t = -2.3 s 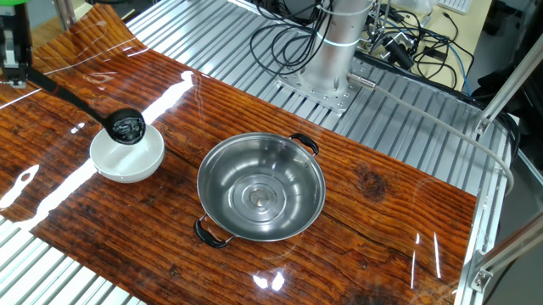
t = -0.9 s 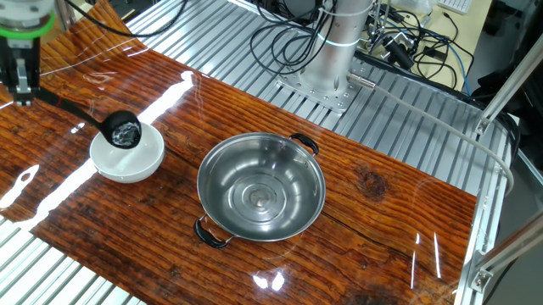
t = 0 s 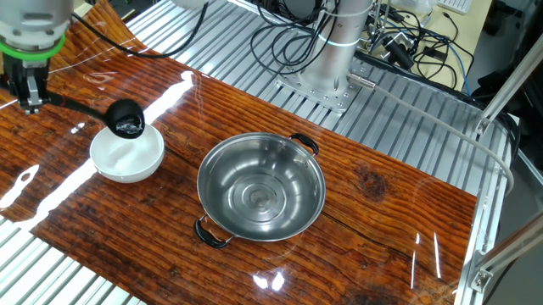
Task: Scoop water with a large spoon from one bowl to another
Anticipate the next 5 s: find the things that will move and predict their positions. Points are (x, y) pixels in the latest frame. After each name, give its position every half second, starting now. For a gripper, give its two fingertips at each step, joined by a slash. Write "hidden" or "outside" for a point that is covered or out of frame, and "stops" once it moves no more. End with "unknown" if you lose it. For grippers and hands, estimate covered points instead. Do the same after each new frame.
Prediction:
black ladle with red accents: (76, 106) (80, 107) (79, 107) (80, 109) (81, 111) (81, 116) (72, 126) (74, 123) (75, 123) (74, 118) (73, 114)
gripper: (24, 101)/(21, 92) (27, 104)/(24, 95) (26, 107)/(23, 97) (27, 109)/(23, 100) (27, 114)/(23, 105) (27, 116)/(24, 106) (19, 120)/(17, 110) (20, 116)/(18, 106) (25, 112)/(23, 102) stops

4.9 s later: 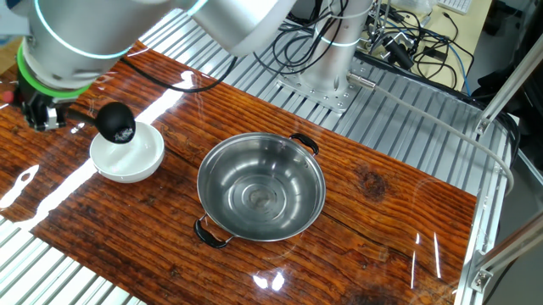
black ladle with red accents: (73, 114) (74, 113) (77, 113) (79, 113) (81, 113) (82, 113) (83, 110) (89, 116) (101, 121) (125, 121) (155, 128)
gripper: (26, 112)/(23, 102) (29, 111)/(25, 101) (32, 113)/(28, 103) (33, 114)/(29, 103) (34, 115)/(30, 105) (34, 117)/(30, 106) (38, 115)/(33, 104) (38, 117)/(35, 107) (50, 121)/(47, 111) (73, 117)/(72, 107) (105, 122)/(104, 112)

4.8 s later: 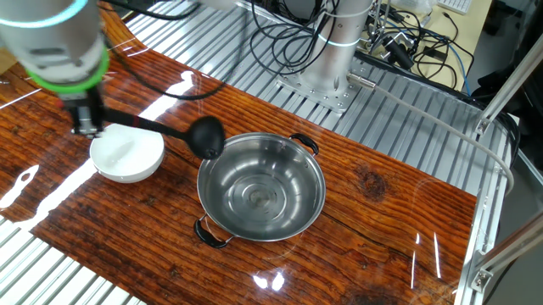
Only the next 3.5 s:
black ladle with red accents: (148, 125) (167, 133) (173, 145) (182, 149) (191, 153) (196, 156) (221, 179) (225, 182)
gripper: (91, 120)/(90, 110) (118, 127)/(118, 118) (124, 137)/(124, 128) (132, 145)/(132, 136) (145, 147)/(146, 138) (155, 150)/(155, 140) (161, 151)/(161, 133) (155, 151)/(155, 133)

